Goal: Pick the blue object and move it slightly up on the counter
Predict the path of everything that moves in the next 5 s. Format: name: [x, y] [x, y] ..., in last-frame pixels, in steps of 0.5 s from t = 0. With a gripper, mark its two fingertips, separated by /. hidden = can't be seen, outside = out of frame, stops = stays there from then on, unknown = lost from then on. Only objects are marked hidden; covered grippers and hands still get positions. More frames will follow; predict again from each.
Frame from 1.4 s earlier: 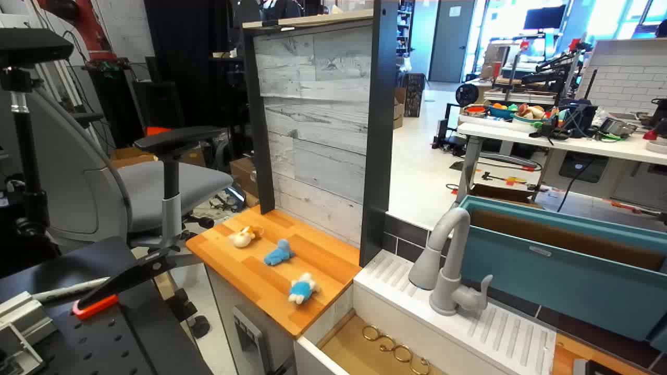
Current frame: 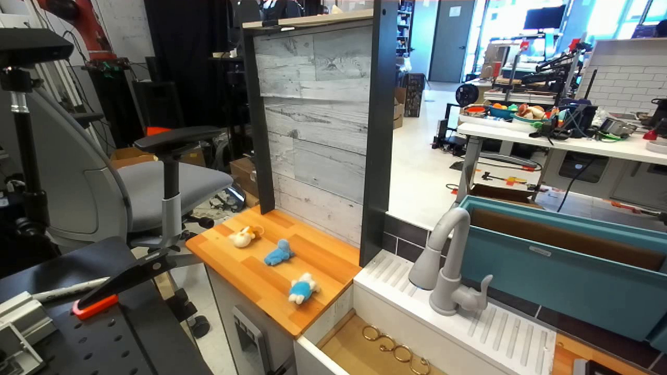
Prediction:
gripper: outside outside outside outside [165, 173]/[126, 154] [262, 227]/[218, 209] [312, 241]/[270, 231] [325, 267]/[284, 257] [326, 291]/[284, 280] [327, 301]/[287, 291] [311, 302]/[288, 297]

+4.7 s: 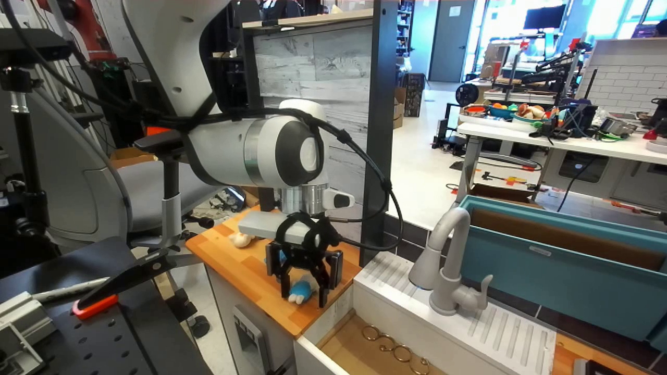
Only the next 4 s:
blue and white plush toy: [302, 289] [299, 287] [292, 277] [290, 241] [314, 228] [323, 242] [331, 256] [338, 264] [338, 264]
gripper: [322, 304]/[287, 296] [306, 301]/[295, 298] [298, 290]/[292, 289] [297, 252]/[292, 252] [321, 238]/[315, 238] [331, 252]/[325, 252] [339, 265]/[332, 266] [351, 267]/[323, 269] [349, 268]/[310, 269]

